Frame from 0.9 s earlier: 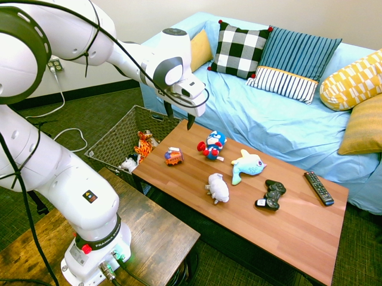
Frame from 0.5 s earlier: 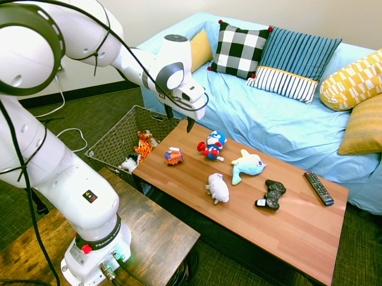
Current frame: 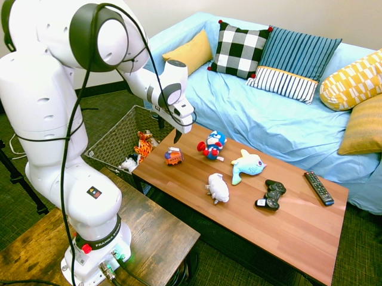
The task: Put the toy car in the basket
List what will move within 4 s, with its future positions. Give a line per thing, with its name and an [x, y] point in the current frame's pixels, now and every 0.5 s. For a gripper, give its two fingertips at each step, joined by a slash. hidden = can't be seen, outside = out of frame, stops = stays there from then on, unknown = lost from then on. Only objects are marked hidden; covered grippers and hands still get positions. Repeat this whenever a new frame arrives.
orange and purple toy car: [174, 157] [174, 157] [174, 157] [174, 157] [174, 157] [158, 129] [140, 113] [136, 120] [145, 144]
gripper: [176, 140]/[163, 130] [174, 150]/[164, 140] [177, 156]/[168, 146] [181, 158]/[172, 148] [180, 157]/[173, 150] [177, 146]/[172, 141] [144, 113]/[138, 110] [139, 112]/[133, 110] [145, 105]/[135, 102]

